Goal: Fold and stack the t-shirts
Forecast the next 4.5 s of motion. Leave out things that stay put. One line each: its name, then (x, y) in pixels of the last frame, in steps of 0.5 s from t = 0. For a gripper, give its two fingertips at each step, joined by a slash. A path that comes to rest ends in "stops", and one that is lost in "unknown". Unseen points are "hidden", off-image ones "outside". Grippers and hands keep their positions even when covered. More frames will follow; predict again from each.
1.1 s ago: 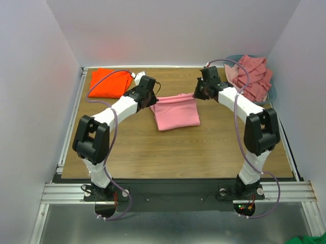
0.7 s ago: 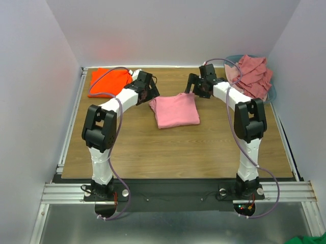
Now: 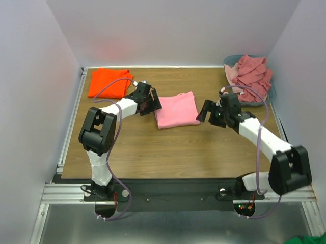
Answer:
folded pink t-shirt: (177, 110) (176, 109) (158, 104) (131, 91) (118, 77) (113, 72) (108, 79) stops
robot's left gripper: (150, 112)/(162, 107) (160, 109)/(160, 109) (143, 100)/(143, 100) (119, 82)/(119, 82) (111, 63)/(111, 63) (103, 57)/(103, 57) (99, 73)/(100, 73) (85, 76)/(100, 75) (126, 97)/(144, 93) (121, 125)/(136, 119)
robot's right gripper: (196, 119)/(210, 123) (202, 130)/(215, 134) (203, 134)/(217, 139) (205, 138)/(219, 142) (206, 139)/(221, 143) (206, 139)/(222, 144) (206, 137)/(221, 142) (206, 137)/(221, 142) (208, 133)/(222, 137) (213, 128)/(227, 133)

